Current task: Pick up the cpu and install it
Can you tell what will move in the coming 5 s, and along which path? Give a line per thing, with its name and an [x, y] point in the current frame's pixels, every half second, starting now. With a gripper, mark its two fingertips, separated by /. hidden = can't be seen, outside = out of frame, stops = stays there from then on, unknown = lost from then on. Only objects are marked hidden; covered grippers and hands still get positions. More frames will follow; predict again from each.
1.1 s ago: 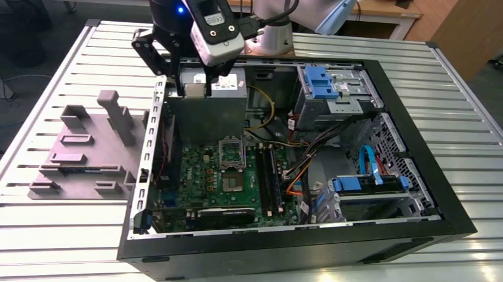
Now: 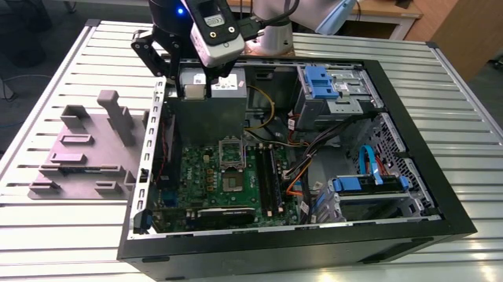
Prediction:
square silver CPU chip: [195, 92] [194, 93] [194, 93] [194, 94] [194, 94] [194, 94] [196, 94] [198, 95] [203, 95] [208, 95] [212, 95]
gripper: [208, 98]/[184, 98] [208, 98]/[184, 98] [208, 99]/[184, 99] [208, 99]/[183, 100] [208, 100]/[183, 100] [208, 100]/[183, 100] [209, 100]/[184, 100] [213, 100]/[188, 100] [217, 100]/[193, 100] [222, 100]/[197, 101] [226, 100]/[202, 101]

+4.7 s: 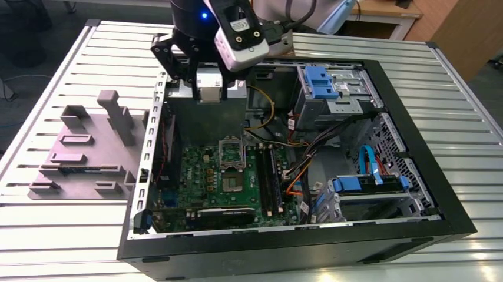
square silver CPU chip: [210, 95] [214, 95] [216, 95] [218, 96] [218, 96] [219, 96] [219, 96] [219, 97] [219, 99] stops
gripper: [224, 100]/[199, 101] [227, 100]/[203, 101] [230, 100]/[205, 101] [232, 100]/[207, 101] [233, 100]/[208, 101] [233, 100]/[209, 101] [233, 101]/[209, 102] [233, 102]/[208, 103] [233, 103]/[208, 104] [233, 105]/[208, 106] [233, 107]/[208, 108]

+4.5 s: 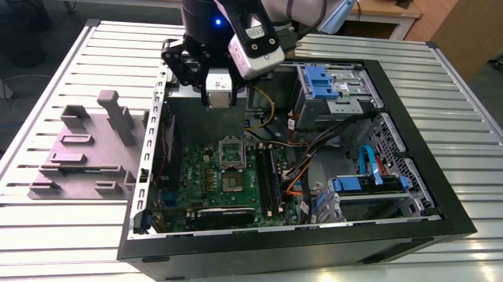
square silver CPU chip: [219, 100] [219, 103] [219, 105] [219, 106] [219, 107] [219, 108] [219, 109] [219, 110] stops
gripper: [233, 105]/[208, 106] [233, 107]/[208, 108] [233, 110]/[208, 111] [233, 112]/[208, 113] [233, 113]/[208, 114] [233, 114]/[208, 114] [233, 114]/[208, 115] [233, 115]/[208, 116] stops

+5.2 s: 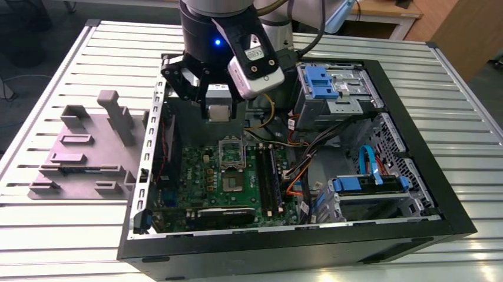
square silver CPU chip: [219, 114] [220, 115] [221, 117] [222, 119] [224, 123] [225, 127] [226, 132] [227, 134] stops
gripper: [233, 118]/[208, 119] [233, 119]/[209, 120] [235, 120]/[210, 121] [237, 124]/[213, 125] [238, 128]/[214, 129] [239, 132]/[216, 133] [240, 136]/[217, 137] [241, 140]/[218, 140] stops

